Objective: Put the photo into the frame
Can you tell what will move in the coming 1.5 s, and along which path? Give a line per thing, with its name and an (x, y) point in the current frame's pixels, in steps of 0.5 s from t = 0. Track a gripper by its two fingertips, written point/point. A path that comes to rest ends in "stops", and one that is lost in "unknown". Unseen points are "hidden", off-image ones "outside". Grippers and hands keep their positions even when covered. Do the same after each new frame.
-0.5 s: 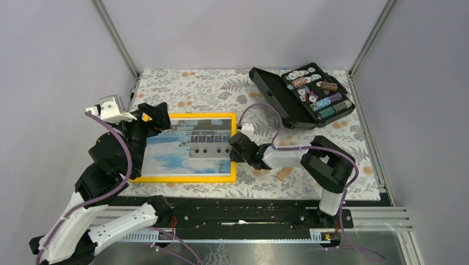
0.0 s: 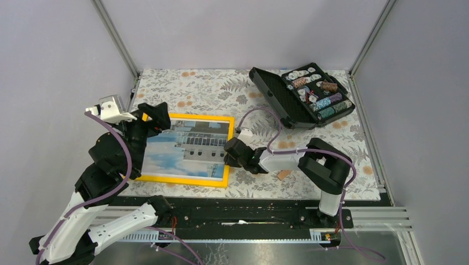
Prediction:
robot's left gripper: (144, 108)/(166, 102) (145, 108)/(167, 102) (148, 106)/(172, 100) (119, 97)/(145, 88)
robot's right gripper: (225, 159)/(229, 160) (222, 160)/(237, 159) (250, 135)/(273, 131) (315, 102)/(338, 100)

